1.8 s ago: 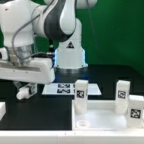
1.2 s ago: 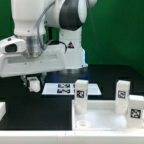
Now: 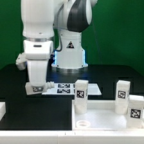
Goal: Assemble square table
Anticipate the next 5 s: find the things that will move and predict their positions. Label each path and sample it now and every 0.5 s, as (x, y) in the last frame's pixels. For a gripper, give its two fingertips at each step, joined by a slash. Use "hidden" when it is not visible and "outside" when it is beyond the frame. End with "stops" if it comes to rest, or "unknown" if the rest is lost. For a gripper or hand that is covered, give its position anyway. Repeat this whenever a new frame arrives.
white table leg with tags: (39, 88) (38, 86) (36, 89) (38, 92) (38, 95) stops
gripper: (39, 90)/(40, 85) (41, 87)/(40, 83) (40, 90)/(34, 87) (43, 94)/(36, 91) (45, 96)/(33, 90) (38, 88)/(27, 78) (35, 87)/(30, 76) (28, 86)/(34, 75) (25, 85)/(40, 76) (23, 87)/(45, 83) (25, 87)/(46, 86)

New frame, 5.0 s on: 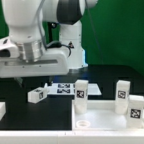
white table leg with tags: (38, 95) (38, 95) (38, 95) (39, 95) (39, 95) (40, 95) (39, 81) (40, 78) (47, 78) (61, 79) (63, 81)
gripper: (25, 87)/(46, 86) (27, 88)/(46, 90) (26, 85)/(44, 87) (26, 87)/(44, 89) (30, 94)/(47, 96) (35, 94)/(42, 96) (34, 80)/(43, 80) (34, 78)/(43, 78) (37, 71)/(49, 70) (48, 74)/(61, 74) (57, 73)/(70, 74)

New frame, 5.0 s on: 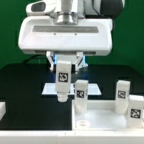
white table leg with tags: (63, 81) (76, 86) (88, 94) (87, 99) (86, 104) (84, 107) (83, 109) stops
gripper: (57, 73)/(70, 74) (75, 81)/(88, 81) (81, 87)/(94, 87) (76, 90)/(89, 90) (79, 95)/(93, 95) (78, 99)/(91, 99) (77, 102)/(90, 103) (73, 102)/(96, 102) (71, 102)/(102, 100) (70, 104)/(98, 102) (77, 103)/(90, 103)

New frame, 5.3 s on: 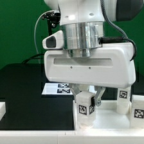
gripper: (81, 104)/(93, 105) (86, 103)/(91, 107) (85, 102)/(93, 109) (81, 103)/(104, 108) (75, 103)/(105, 103) (80, 103)/(98, 104) (81, 102)/(92, 105) (83, 102)/(86, 106) (81, 100)/(102, 108) (76, 102)/(104, 105) (80, 103)/(97, 104)

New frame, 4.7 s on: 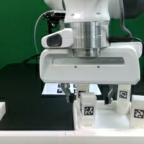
gripper: (74, 102)/(104, 104) (81, 103)/(94, 104) (86, 102)/(92, 106) (88, 102)/(91, 107) (80, 99)/(104, 106) (74, 102)/(105, 103) (80, 103)/(98, 103) (83, 102)/(94, 105) (84, 101)/(87, 105) (85, 99)/(95, 105) (79, 99)/(106, 105)

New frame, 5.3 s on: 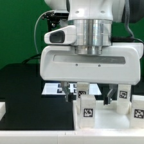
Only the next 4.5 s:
gripper: (72, 102)/(103, 104) (78, 103)/(97, 105) (82, 102)/(92, 106) (85, 101)/(87, 106) (87, 101)/(87, 107) (80, 101)/(98, 108) (74, 104)/(102, 108) (78, 105)/(98, 108) (83, 104)/(92, 108) (88, 104)/(88, 108)

